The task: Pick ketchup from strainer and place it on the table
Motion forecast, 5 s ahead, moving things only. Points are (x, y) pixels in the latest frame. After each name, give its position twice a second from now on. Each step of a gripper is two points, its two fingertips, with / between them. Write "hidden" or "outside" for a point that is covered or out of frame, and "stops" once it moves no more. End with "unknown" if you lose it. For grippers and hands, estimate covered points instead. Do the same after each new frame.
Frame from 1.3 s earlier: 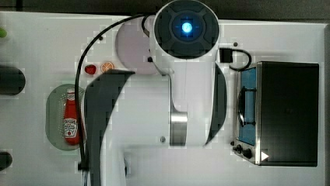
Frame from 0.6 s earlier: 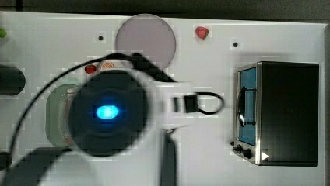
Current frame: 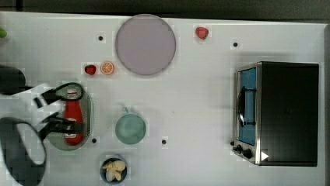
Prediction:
red ketchup bottle: (73, 118) (73, 118) (73, 118) (73, 118) (76, 115) (72, 113) (57, 114) (36, 101) (89, 59) hidden hidden
gripper: (78, 126)/(48, 120) (50, 133)/(20, 134) (64, 129)/(39, 129) (80, 136)/(57, 135) (85, 130)/(66, 127) (79, 129)/(65, 127) (64, 131)/(47, 128) (34, 123)/(14, 118) (82, 85)/(63, 76) (163, 69)/(145, 59) (198, 82)/(182, 73)

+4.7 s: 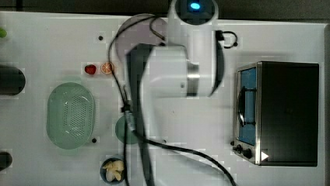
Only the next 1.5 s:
gripper: (187, 73)/(170, 63) (196, 86)/(181, 78) (183, 102)/(169, 95) (180, 106)/(165, 98)

